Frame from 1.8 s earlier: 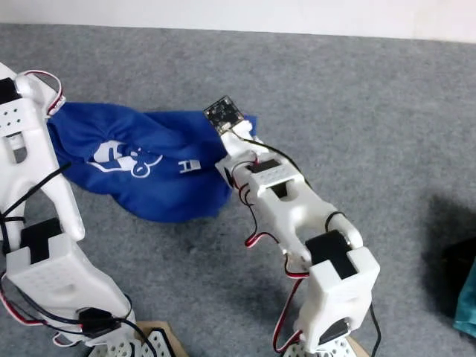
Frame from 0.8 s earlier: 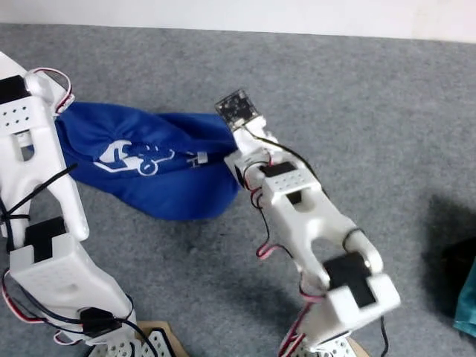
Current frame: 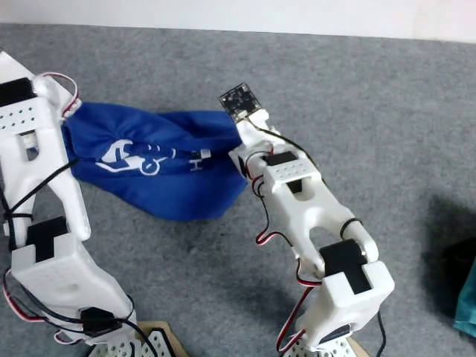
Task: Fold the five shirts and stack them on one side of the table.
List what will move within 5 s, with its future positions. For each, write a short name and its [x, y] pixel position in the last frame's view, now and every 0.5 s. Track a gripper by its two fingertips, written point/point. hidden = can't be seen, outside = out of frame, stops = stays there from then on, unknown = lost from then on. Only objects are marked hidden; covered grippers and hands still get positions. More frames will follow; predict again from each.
blue T-shirt with white logo: [152, 155] [154, 155] [146, 150] [133, 160] [139, 230] [136, 254] [122, 244] [125, 244] [126, 245] [129, 244] [131, 242]
left gripper: [57, 122]/[61, 120] [62, 123]/[65, 120] [39, 99]/[44, 97] outside outside outside [6, 126]/[11, 123] [23, 142]/[28, 140] [6, 167]/[10, 164] [5, 172]/[9, 169] [8, 173]/[12, 170]
right gripper: [238, 148]/[242, 145] [238, 147]/[242, 144] [250, 122]/[255, 119] [291, 147]/[300, 136] [311, 205]/[321, 191] [303, 208]/[311, 200] [287, 178]/[292, 175] [245, 185]/[253, 179] [177, 205]/[192, 189] [170, 200]/[182, 187] [178, 188]/[185, 182]

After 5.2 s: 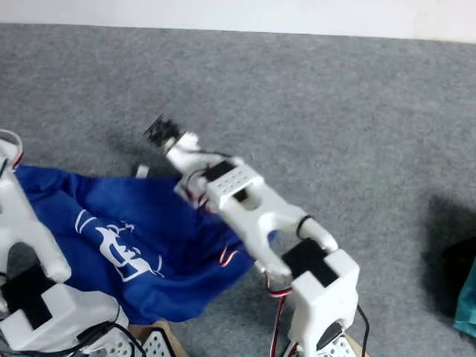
blue T-shirt with white logo: [132, 242] [147, 205] [164, 155] [180, 115] [191, 119] [188, 141] [184, 148] [182, 152] [183, 157] [184, 162] [183, 165]
left gripper: [9, 173]/[13, 170] [47, 122]/[51, 120] [62, 55]/[67, 54] [78, 2]/[83, 1] [96, 12]/[101, 12] [102, 67]/[107, 65] [92, 102]/[96, 100] [85, 122]/[89, 120] [96, 166]/[100, 164] [98, 207]/[102, 205] [96, 220]/[101, 218]
right gripper: [181, 184]/[186, 180] [239, 80]/[243, 77] [255, 40]/[260, 37] [271, 7]/[276, 5] [282, 20]/[288, 18] [277, 77]/[282, 75] [279, 102]/[284, 101] [288, 112]/[293, 111] [293, 120]/[298, 119] [299, 129]/[305, 127] [307, 142]/[312, 140]

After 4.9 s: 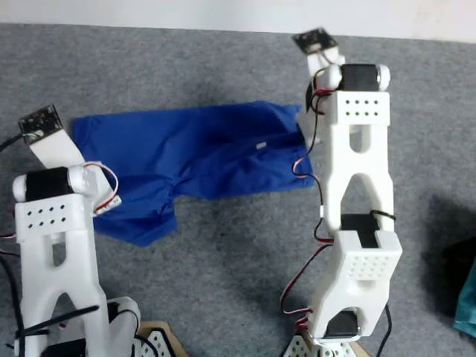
left gripper: [94, 216]/[98, 213] [100, 230]/[105, 228] [101, 237]/[106, 235] [105, 246]/[110, 243] [106, 247]/[133, 229] [101, 240]/[155, 202] [87, 224]/[127, 196] [74, 208]/[100, 190] [42, 204]/[53, 196] [10, 213]/[15, 210] [7, 217]/[11, 214]
right gripper: [307, 135]/[312, 134] [307, 149]/[313, 148] [309, 151]/[314, 150] [309, 168]/[314, 167] [306, 173]/[318, 170] [283, 181]/[302, 172] [234, 200]/[253, 187] [186, 219]/[204, 202] [153, 237]/[170, 217] [146, 243]/[157, 229] [146, 228]/[151, 222]

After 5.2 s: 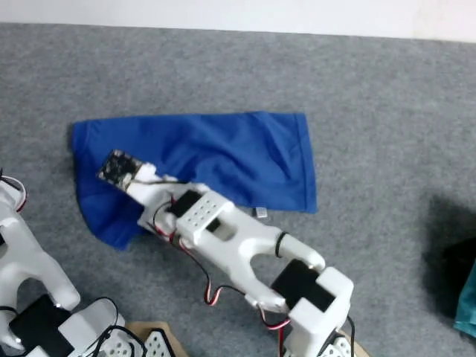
left gripper: [7, 217]/[12, 214] [14, 216]/[19, 213] [17, 216]/[21, 213] [12, 217]/[17, 214] [9, 219]/[14, 216] [11, 219]/[16, 216] [13, 219]/[18, 216] [20, 216]/[25, 213] [47, 202]/[55, 199] [75, 188]/[85, 184] [93, 190]/[114, 184]
right gripper: [147, 219]/[152, 215] [151, 186]/[155, 182] [152, 180]/[157, 174] [149, 213]/[159, 200] [148, 233]/[160, 217] [152, 206]/[161, 194] [156, 179]/[163, 171] [163, 157]/[168, 153] [184, 156]/[192, 150] [204, 156]/[216, 148] [228, 181]/[238, 174]

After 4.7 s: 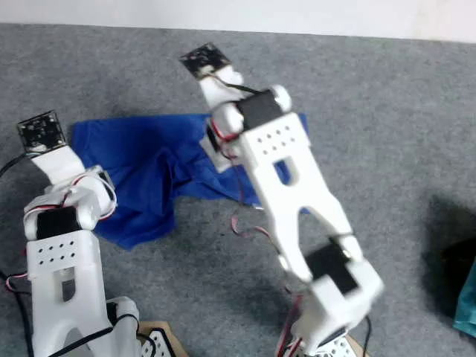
left gripper: [86, 183]/[97, 178] [98, 195]/[125, 187] [111, 204]/[150, 194] [125, 206]/[163, 196] [140, 208]/[175, 199] [135, 205]/[170, 196] [135, 200]/[155, 195] [135, 195]/[140, 194] [107, 154]/[112, 152] [118, 143]/[122, 141] [110, 126]/[147, 103]
right gripper: [213, 155]/[225, 147] [238, 198]/[246, 192] [257, 231]/[263, 228] [258, 229]/[263, 226] stops

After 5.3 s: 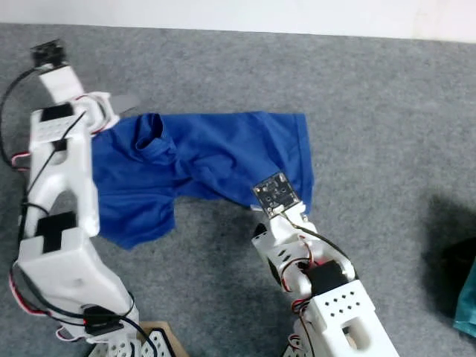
left gripper: [91, 127]/[140, 100] [103, 152]/[132, 139] [84, 135]/[93, 130] [89, 151]/[100, 144] [93, 160]/[101, 155] [87, 163]/[92, 161] [84, 171]/[89, 168] [86, 184]/[93, 180] [87, 197]/[97, 191] [78, 195]/[97, 184] [71, 192]/[90, 181]
right gripper: [257, 227]/[263, 224] [257, 226]/[263, 223] [257, 230]/[263, 227] [257, 228]/[262, 225] [257, 228]/[262, 225] [257, 228]/[262, 225] [257, 228]/[262, 225] [257, 228]/[262, 225] [257, 228]/[262, 225] [257, 229]/[262, 226] [248, 223]/[253, 220]

